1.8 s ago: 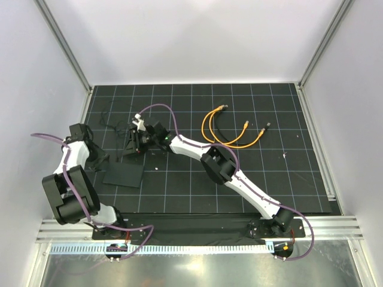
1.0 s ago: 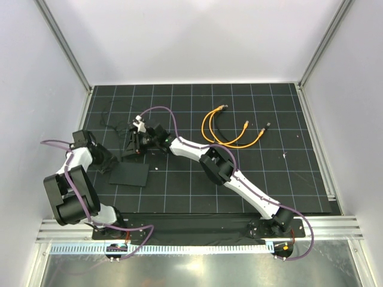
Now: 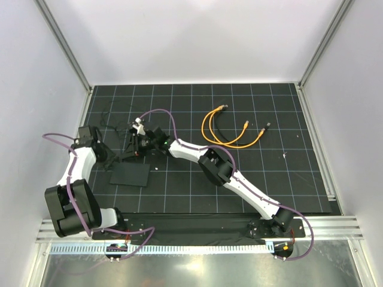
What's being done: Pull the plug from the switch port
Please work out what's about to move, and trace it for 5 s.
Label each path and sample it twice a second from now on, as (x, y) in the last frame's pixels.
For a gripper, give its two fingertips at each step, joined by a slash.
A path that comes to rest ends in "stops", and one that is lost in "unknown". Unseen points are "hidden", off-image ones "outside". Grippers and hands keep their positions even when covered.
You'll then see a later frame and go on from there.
black power adapter with cord and plug: (123, 126) (123, 126) (123, 126) (124, 125) (124, 124) (128, 122) (131, 120) (133, 120) (135, 120) (149, 115) (168, 113)
robot's left gripper: (114, 166)/(117, 161) (118, 170)/(119, 168) (118, 170)/(118, 170) (119, 171)/(119, 171) (117, 169)/(117, 169) (110, 160)/(113, 156) (116, 141)/(121, 135) (123, 137)/(128, 130) (126, 128)/(129, 124) (144, 115)/(144, 115) (167, 118)/(167, 118)
robot's right gripper: (121, 160)/(123, 160) (121, 160)/(123, 160) (122, 159)/(122, 159) (124, 150)/(124, 151) (125, 147)/(126, 147) (134, 139)/(134, 140) (136, 137)/(142, 138) (159, 116)/(165, 118) (167, 119)/(174, 122) (171, 113)/(177, 117) (178, 113)/(184, 118)

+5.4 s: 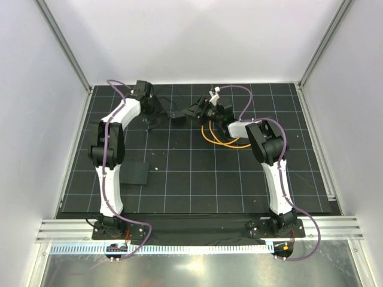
black network switch: (130, 173) (130, 173) (130, 173) (130, 173) (129, 172) (128, 172) (127, 169) (126, 167) (126, 167) (126, 161) (127, 153)
robot's left gripper: (158, 121)/(167, 116) (133, 123)/(144, 116) (111, 172)/(121, 162) (111, 180)/(119, 167) (113, 179)/(120, 168) (116, 172)/(122, 161) (116, 164)/(121, 154) (110, 179)/(117, 166) (119, 181)/(123, 169) (120, 170)/(124, 160) (122, 161)/(125, 152)
robot's right gripper: (182, 112)/(188, 118) (174, 121)/(183, 124) (137, 169)/(146, 166) (144, 177)/(154, 173) (142, 177)/(149, 174) (142, 177)/(149, 174) (142, 172)/(147, 171) (141, 171)/(146, 170) (141, 171)/(146, 170) (140, 163)/(146, 162) (140, 153)/(146, 152)

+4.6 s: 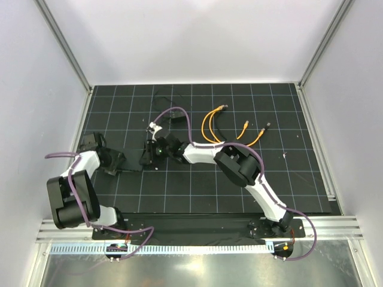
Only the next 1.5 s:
black network switch: (126, 160) (127, 151) stops
robot's left gripper: (121, 169)/(124, 159) (122, 161)/(125, 151) (119, 168)/(125, 154) (142, 166)/(157, 154)
robot's right gripper: (141, 162)/(146, 161) (140, 153)/(146, 152) (144, 151)/(154, 149) (176, 158)/(194, 155)

